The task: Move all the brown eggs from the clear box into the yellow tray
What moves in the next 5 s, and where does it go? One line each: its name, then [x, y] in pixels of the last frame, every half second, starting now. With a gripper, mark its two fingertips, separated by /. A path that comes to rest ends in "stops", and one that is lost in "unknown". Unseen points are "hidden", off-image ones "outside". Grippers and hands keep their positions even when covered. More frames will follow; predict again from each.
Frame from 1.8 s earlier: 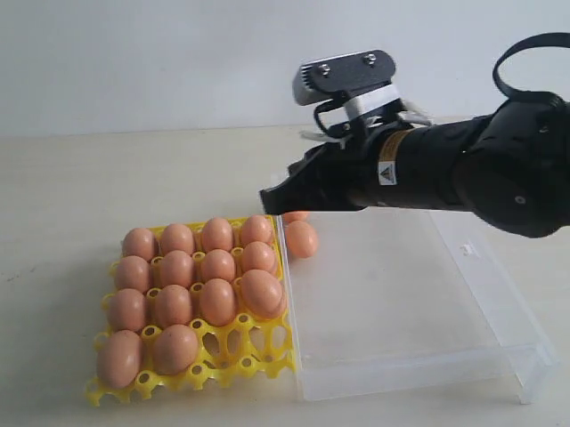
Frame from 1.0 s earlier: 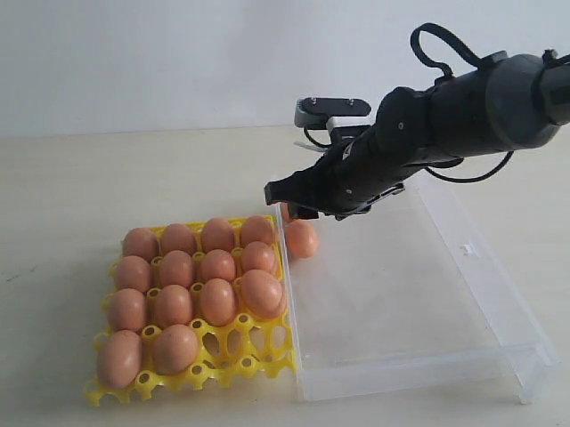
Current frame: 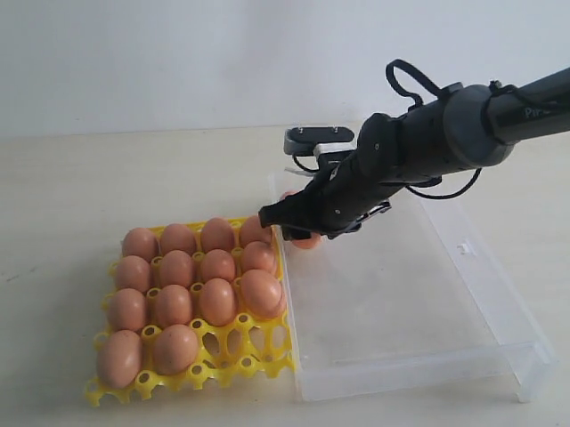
brown egg: [305, 232] [270, 233] [239, 244] [221, 289] [211, 302] [210, 300] [216, 328] [222, 345] stops
robot's right gripper: [285, 232]/[318, 227] [273, 170]/[310, 163] [220, 257]/[255, 237] [200, 311]/[232, 287] [199, 317]/[231, 296] [195, 320]/[226, 300] [189, 326]/[226, 304] [310, 170]/[311, 170] [295, 191]/[333, 195] [285, 186]/[322, 191] [281, 185]/[315, 192]

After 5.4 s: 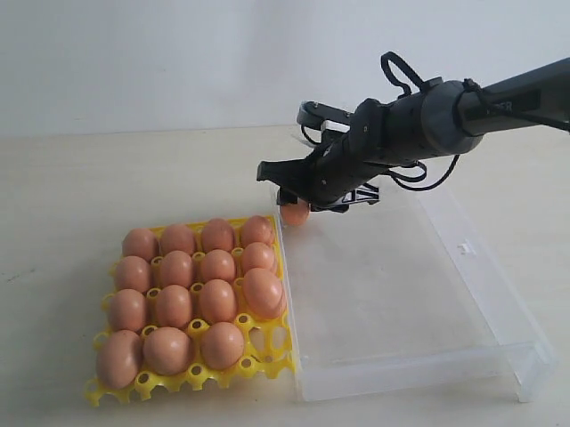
brown egg: [294, 209] [274, 215] [254, 221] [255, 262] [256, 302] [266, 340] stops
robot's right gripper: [280, 200]/[313, 207] [285, 200]/[318, 205] [237, 228]/[272, 215] [233, 299]/[265, 279] [238, 312]/[270, 289] [238, 305]/[283, 277] [328, 193]/[329, 192] [418, 130]/[419, 129] outside outside outside

